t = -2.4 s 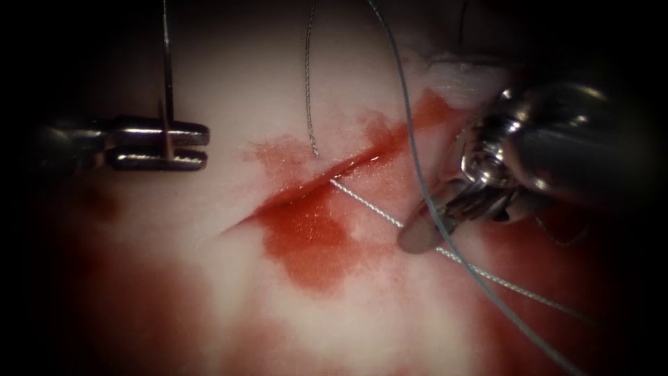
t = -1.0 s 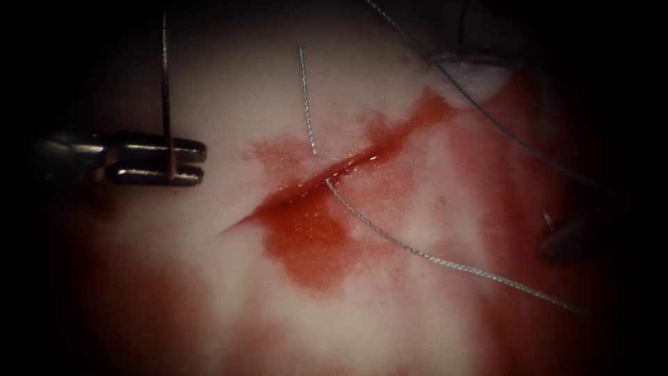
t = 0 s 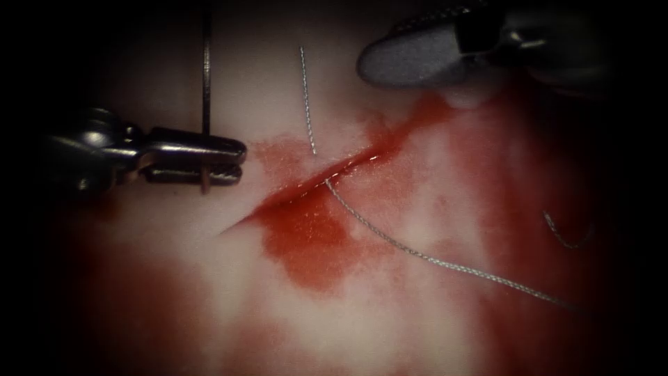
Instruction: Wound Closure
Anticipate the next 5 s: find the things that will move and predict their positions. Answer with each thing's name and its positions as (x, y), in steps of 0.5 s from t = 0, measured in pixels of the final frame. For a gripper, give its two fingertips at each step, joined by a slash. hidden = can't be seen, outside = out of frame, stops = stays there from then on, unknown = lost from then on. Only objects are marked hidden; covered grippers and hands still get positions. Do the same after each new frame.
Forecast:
curved suture needle: (207, 102) (246, 129) (286, 156) (306, 173) (303, 162) (312, 157) (429, 144) (423, 154) (386, 159) (377, 151) (359, 121)
braided suture thread: (397, 243) (397, 236) (397, 228) (397, 225) (397, 225) (397, 225) (401, 229) (402, 230) (402, 230) (402, 230) (403, 218)
left gripper: (245, 151)/(240, 174) (282, 181)/(277, 203) (319, 211)/(314, 232) (334, 229)/(330, 247) (335, 216)/(331, 235) (303, 213)/(297, 235) (297, 219)/(294, 230) (309, 190)/(306, 199) (315, 183)/(311, 193) (309, 193)/(305, 201) (313, 199)/(309, 206)
right gripper: (358, 68)/(387, 32) (322, 88)/(349, 55) (286, 109)/(310, 78) (270, 113)/(294, 87) (265, 124)/(289, 101) (273, 120)/(279, 111) (398, 79)/(400, 59) (388, 74)/(390, 50) (344, 77)/(346, 50) (330, 67)/(334, 38) outside

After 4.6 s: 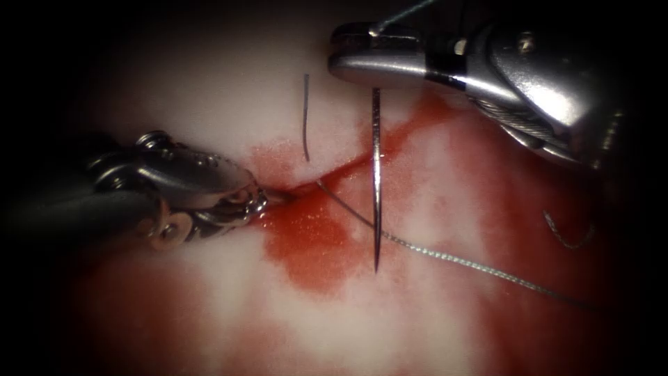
curved suture needle: (377, 149) (355, 114) (333, 79) (325, 79) (305, 102) (300, 129) (301, 135) (299, 135) (299, 136) stops
braided suture thread: (402, 230) (403, 215) (404, 201) (405, 196) (402, 183) (412, 167) (406, 162) (400, 163) (398, 166) (396, 168) (393, 170)
left gripper: (307, 195)/(303, 203) (315, 200)/(311, 207) (323, 205)/(318, 212) (326, 208)/(322, 215) (329, 211)/(324, 220) stops
right gripper: (329, 65)/(333, 35) outside outside (287, 3)/(288, 0) (252, 34)/(263, 4) (239, 85)/(233, 54) (239, 97)/(230, 69) (237, 105)/(225, 78) (238, 113)/(225, 87) (238, 118)/(224, 93) (234, 119)/(220, 94)

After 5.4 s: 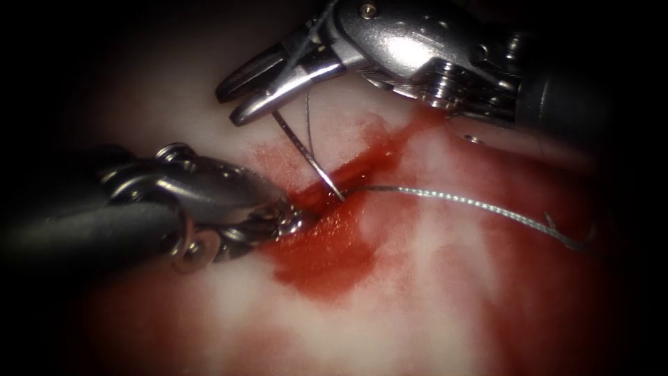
curved suture needle: (301, 142) (297, 136) (303, 141) (307, 144) (306, 142) (300, 136) (300, 128) (302, 130) (305, 135) (302, 128) (297, 121)
braided suture thread: (391, 172) (388, 167) (388, 168) (388, 167) (384, 154) (381, 138) (381, 132) (383, 142) (384, 152) (381, 138) (377, 129)
right gripper: (232, 119)/(217, 95) (227, 106)/(212, 80) (228, 109)/(214, 84) (229, 110)/(216, 86) (227, 107)/(214, 84) (223, 99)/(209, 75) (221, 88)/(207, 62) (219, 92)/(206, 67) (220, 99)/(206, 74) (215, 92)/(202, 67) (212, 82)/(200, 56)

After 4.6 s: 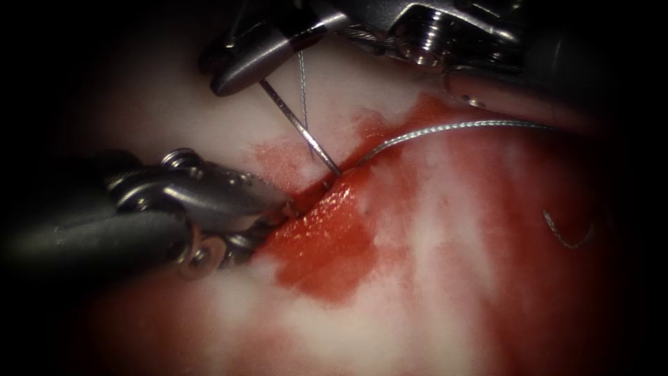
curved suture needle: (302, 126) (296, 120) (297, 123) (299, 125) (300, 124) (304, 126) (309, 137) (329, 159) (350, 173) (361, 175) (365, 174)
braided suture thread: (381, 136) (376, 127) (377, 134) (378, 137) (378, 137) (378, 139) (379, 130) (387, 127) (395, 125) (400, 123) (407, 123)
left gripper: (333, 218)/(328, 229) (333, 218)/(328, 229) (334, 218)/(328, 229) (334, 218)/(329, 229) (335, 219)/(330, 229) (335, 219)/(330, 230) (333, 217)/(328, 229) (325, 208)/(319, 226) (305, 173)/(309, 223) (275, 115)/(310, 205) (272, 88)/(306, 198)
right gripper: (214, 91)/(201, 66) (212, 79)/(199, 53) (208, 81)/(197, 55) (208, 87)/(197, 60) (213, 90)/(201, 65) (227, 98)/(217, 76) (252, 133)/(249, 118) (275, 164)/(276, 164) (298, 184)/(302, 194) (311, 184)/(315, 195) (314, 181)/(317, 190)

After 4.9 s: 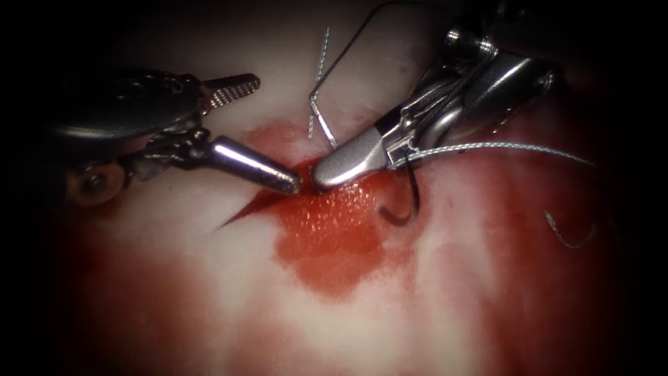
curved suture needle: (365, 173) (364, 175) (363, 176) (362, 177) (358, 175) (359, 170) (374, 161) (375, 149) (347, 109) (287, 97) (223, 94)
braided suture thread: (407, 123) (407, 124) (407, 125) (406, 125) (405, 123) (402, 123) (395, 122) (390, 134) (388, 126) (372, 127) (347, 132)
left gripper: (259, 81)/(300, 186) (323, 113)/(334, 245) (385, 149)/(370, 293) (412, 188)/(400, 273) (405, 202)/(405, 232) (402, 196)/(401, 230) (406, 203)/(409, 226) (409, 193)/(413, 216) (386, 122)/(389, 136) (315, 51)/(314, 60) (235, 8)/(232, 17)
right gripper: (314, 181)/(317, 190) (315, 182)/(318, 191) (315, 182)/(318, 190) (313, 178)/(316, 187) (309, 174)/(312, 184) (303, 171)/(305, 175) (319, 159)/(316, 142) (323, 85)/(331, 55) (332, 53)/(340, 22) (341, 49)/(347, 18) (329, 72)/(335, 44)

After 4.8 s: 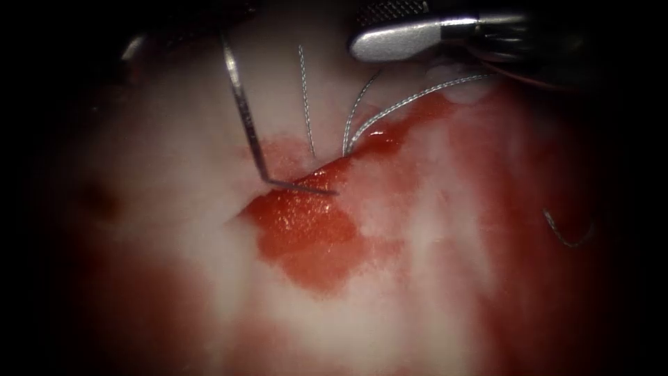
curved suture needle: (239, 92) (199, 98) (160, 103) (146, 99) (140, 98) (133, 96) (117, 93) hidden hidden hidden hidden
braided suture thread: (352, 131) (340, 133) (329, 136) (325, 151) (318, 160) (311, 168) (322, 176) (336, 193) (355, 201) (361, 208) (357, 225)
left gripper: (256, 6)/(252, 15) (205, 10)/(202, 21) (155, 15)/(152, 27) outside outside outside outside outside outside outside outside
right gripper: (351, 49)/(358, 17) (295, 106)/(301, 85) (240, 162)/(244, 153) (296, 211)/(295, 201) (316, 187)/(315, 177) (335, 163)/(335, 153) (343, 270)/(340, 261) (403, 351)/(398, 341) outside outside outside

